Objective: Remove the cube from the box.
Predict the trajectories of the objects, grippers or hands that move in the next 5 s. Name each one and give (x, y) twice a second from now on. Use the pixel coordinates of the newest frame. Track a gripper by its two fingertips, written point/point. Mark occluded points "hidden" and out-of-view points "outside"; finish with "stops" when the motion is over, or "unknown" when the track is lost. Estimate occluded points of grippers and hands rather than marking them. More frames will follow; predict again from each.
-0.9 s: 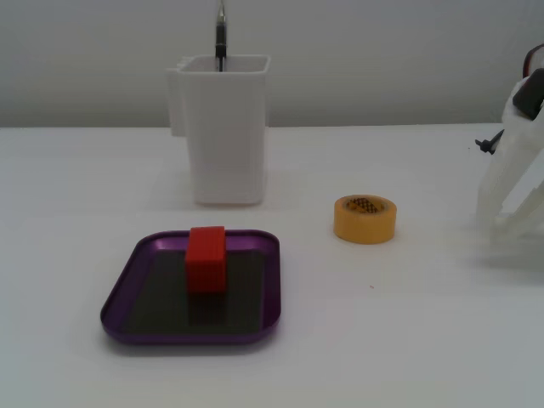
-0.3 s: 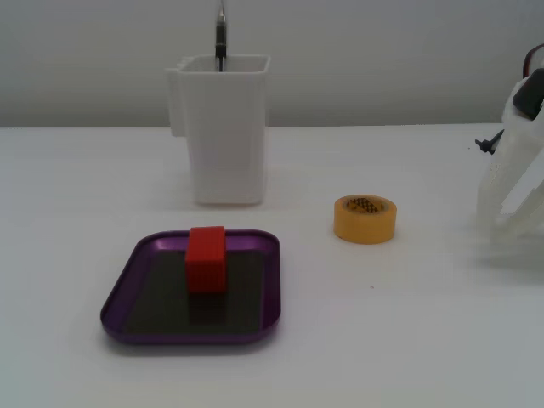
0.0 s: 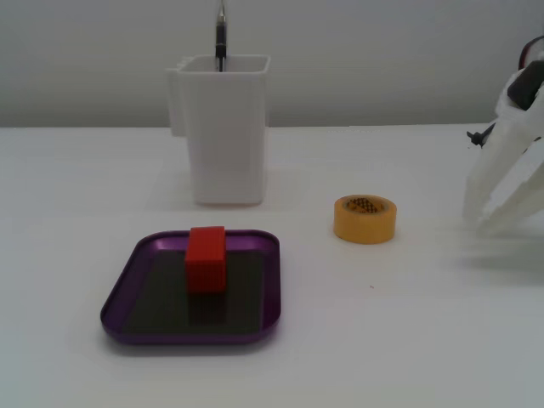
red cube: (206, 259) (206, 259) (206, 259) (206, 259) (206, 259) (211, 256) (244, 150) (282, 104) (320, 172) (359, 240) (373, 268)
white robot gripper: (468, 224)/(479, 231) (455, 152)/(464, 167) (372, 141)/(425, 163) (243, 160)/(310, 192) (174, 225)/(242, 245) (181, 261)/(232, 272) (216, 162)/(264, 172) (253, 119)/(303, 127) (292, 186)/(344, 192) (331, 253)/(385, 257) (372, 247)/(425, 260)

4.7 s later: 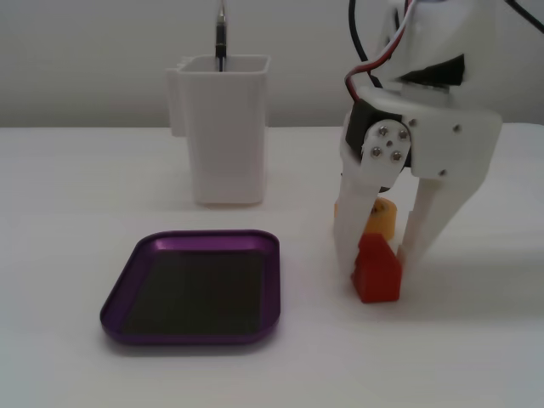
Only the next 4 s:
white robot gripper: (347, 280)/(401, 283) (389, 225)/(441, 244) (431, 170)/(482, 205) (462, 151)/(506, 191) (475, 188)/(506, 213) (489, 224)/(507, 235) (494, 239)/(507, 244) stops

